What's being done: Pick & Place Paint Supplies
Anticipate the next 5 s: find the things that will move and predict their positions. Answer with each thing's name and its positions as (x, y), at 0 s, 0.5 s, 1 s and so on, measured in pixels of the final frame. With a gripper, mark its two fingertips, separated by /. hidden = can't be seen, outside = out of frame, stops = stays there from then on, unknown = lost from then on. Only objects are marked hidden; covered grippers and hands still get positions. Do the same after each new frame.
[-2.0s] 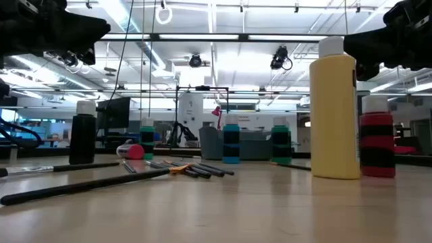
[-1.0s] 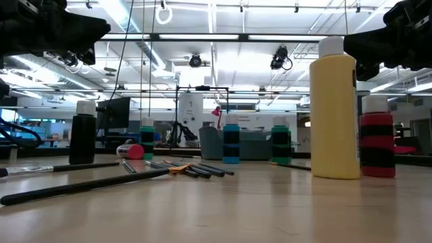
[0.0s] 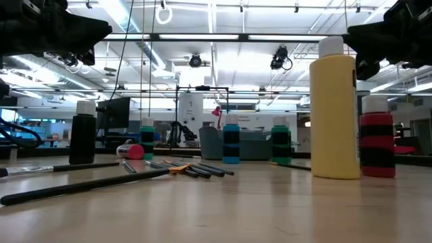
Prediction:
large yellow paint bottle: (334, 109) (334, 109) (334, 109) (334, 109) (334, 109) (334, 109) (331, 104) (325, 94) (275, 57) (258, 65) (254, 88)
robot's left gripper: (112, 31)/(109, 27) (113, 14)/(108, 8) (131, 5)/outside outside outside outside outside outside outside outside outside
robot's right gripper: (347, 30)/(341, 37) outside/(351, 5) outside outside (323, 2)/(298, 23) (330, 30)/(301, 49) (321, 46)/(303, 58) (302, 30)/(289, 41) (257, 12)/(252, 20) (244, 36)/(245, 39) (239, 62)/(242, 63)

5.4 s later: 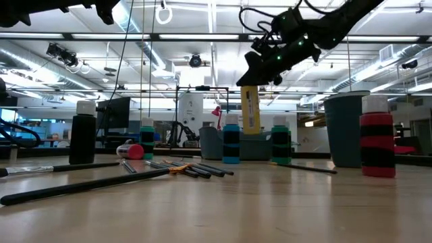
large yellow paint bottle: (250, 106) (251, 114) (252, 123) (253, 130) stops
robot's right gripper: (238, 84)/(241, 85) (237, 98)/(241, 99) (239, 106)/(243, 107) (239, 110)/(244, 111) (238, 110)/(245, 111) (242, 89)/(249, 90) (256, 56)/(259, 60) (290, 18)/(278, 33) outside outside outside

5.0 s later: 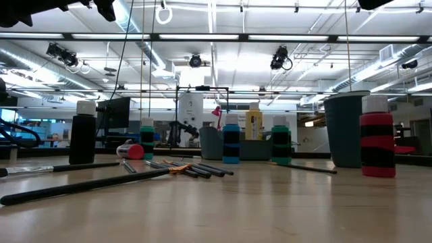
large purple paint bottle: hidden hidden hidden (370, 61) (308, 48) (257, 48) (257, 71) (265, 96) (268, 114) (272, 129) (276, 130)
gray plastic bin: (238, 144) (238, 144) (238, 144) (238, 144) (238, 144) (238, 144) (238, 144) (240, 144) (246, 144) (251, 144) (256, 144)
small green paint bottle: (284, 142) (284, 142) (284, 142) (284, 142) (284, 142) (284, 142) (284, 142) (285, 142) (286, 142) (288, 142) (293, 142)
robot's right gripper: outside outside outside outside outside (265, 1)/(260, 2) (256, 42)/(255, 42) (264, 72)/(266, 72) (262, 93)/(265, 93) (267, 105)/(271, 106) (269, 107)/(275, 107)

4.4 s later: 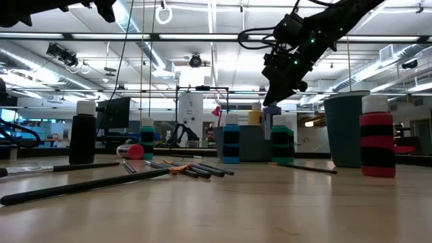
robot's right gripper: (266, 105)/(270, 105) (269, 106)/(274, 107) (271, 107)/(276, 108) (264, 100)/(272, 101) (259, 70)/(265, 73) (251, 57)/(256, 62) (249, 54)/(254, 59) (248, 51)/(253, 57) (243, 39)/(248, 47) stops

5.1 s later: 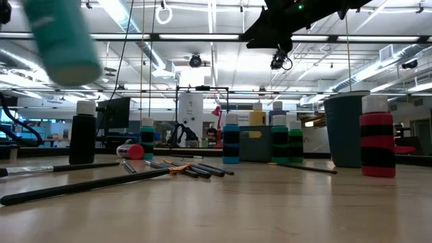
large teal paint bottle: (57, 24) (123, 30) (159, 30) (180, 38) (188, 35) (196, 32) (206, 22) (216, 12) (225, 3) (225, 2) (224, 6)
robot's left gripper: outside outside outside (189, 3)/outside outside outside outside (188, 7)/outside (214, 27)/(220, 12) (229, 21)/(235, 7) (230, 23)/(234, 12)
robot's right gripper: (242, 38)/(247, 46) (236, 20)/(235, 33) (214, 6)/(211, 27) (193, 22)/(193, 41) (192, 26)/(194, 41) (193, 28)/(193, 40) (206, 6)/(207, 18) outside outside outside outside

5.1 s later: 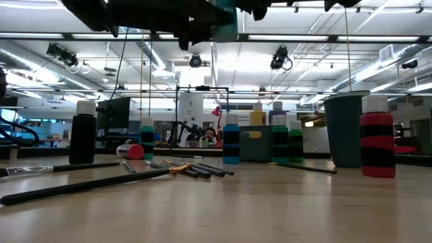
large teal paint bottle: (224, 7) (223, 14) (224, 23) (226, 31) (244, 70) (253, 107) (254, 126) (254, 130) stops
robot's left gripper: (230, 28)/(234, 17) (226, 46)/(231, 37) (226, 46)/(231, 38) (223, 51)/(230, 42) (220, 56)/(228, 47) (221, 55)/(228, 48) (223, 43)/(231, 35) (225, 39)/(232, 31) stops
robot's right gripper: outside outside outside outside/(223, 4) (234, 47)/(239, 49) (248, 79)/(253, 80) (249, 99)/(254, 101) (248, 106)/(255, 107) (246, 89)/(255, 91) (260, 97)/(263, 101) (273, 113)/(277, 117)

